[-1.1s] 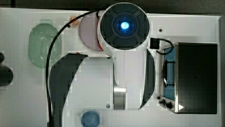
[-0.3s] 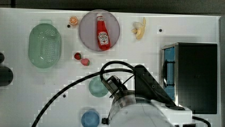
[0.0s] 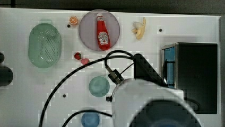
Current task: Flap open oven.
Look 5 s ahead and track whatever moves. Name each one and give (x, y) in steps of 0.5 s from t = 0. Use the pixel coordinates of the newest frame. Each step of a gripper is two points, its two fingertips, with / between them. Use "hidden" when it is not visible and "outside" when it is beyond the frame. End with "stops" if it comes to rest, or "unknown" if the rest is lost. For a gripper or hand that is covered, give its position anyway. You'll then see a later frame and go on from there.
blue oven door with black handle: (169, 73) (169, 73) (169, 73) (169, 73) (169, 73) (169, 73) (169, 73) (169, 73) (165, 73) (157, 73) (153, 73)
gripper: (128, 91)/(122, 84) (132, 96)/(126, 90) (153, 88)/(146, 85) (171, 83)/(164, 80) (178, 78)/(172, 76) (176, 78)/(170, 76) (175, 76)/(170, 75) (175, 75)/(169, 75) (163, 73)/(157, 73) (151, 72)/(147, 72) (138, 74)/(134, 75)

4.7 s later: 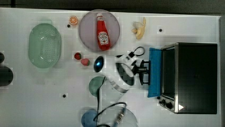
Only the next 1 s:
gripper: (145, 72)/(141, 72) (136, 75)/(132, 76) (136, 74)/(132, 74)

